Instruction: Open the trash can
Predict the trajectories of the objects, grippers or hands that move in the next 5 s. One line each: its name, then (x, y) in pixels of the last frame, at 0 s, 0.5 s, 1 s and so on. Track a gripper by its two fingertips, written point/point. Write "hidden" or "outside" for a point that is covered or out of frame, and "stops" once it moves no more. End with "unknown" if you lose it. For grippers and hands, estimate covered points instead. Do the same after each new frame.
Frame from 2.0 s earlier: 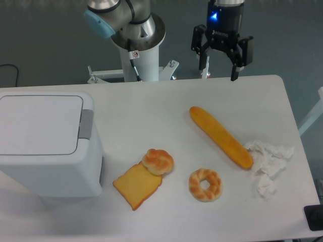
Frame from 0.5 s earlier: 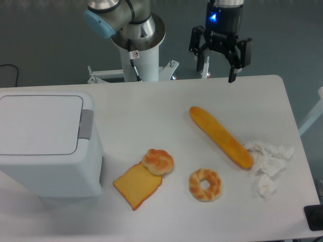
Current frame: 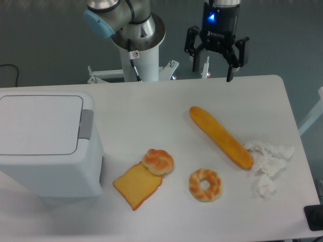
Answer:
gripper: (229, 80)/(197, 71) (223, 83)/(189, 75) (213, 91)/(179, 80) (211, 92)/(175, 82) (202, 95)/(165, 84) (191, 105)/(154, 93) (183, 111)/(147, 97) (177, 114)/(140, 101) (166, 120)/(130, 108) (158, 124)/(122, 113) (148, 130)/(113, 118)

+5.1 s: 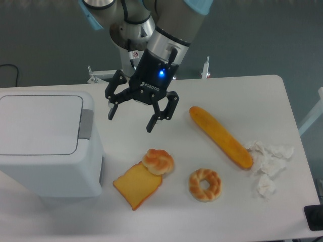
gripper: (146, 130)/(111, 119) (140, 133)/(105, 121) (135, 135)/(101, 123) (131, 136)/(97, 124) (131, 136)/(97, 125) (128, 137)/(94, 125) (127, 139)/(93, 127) stops

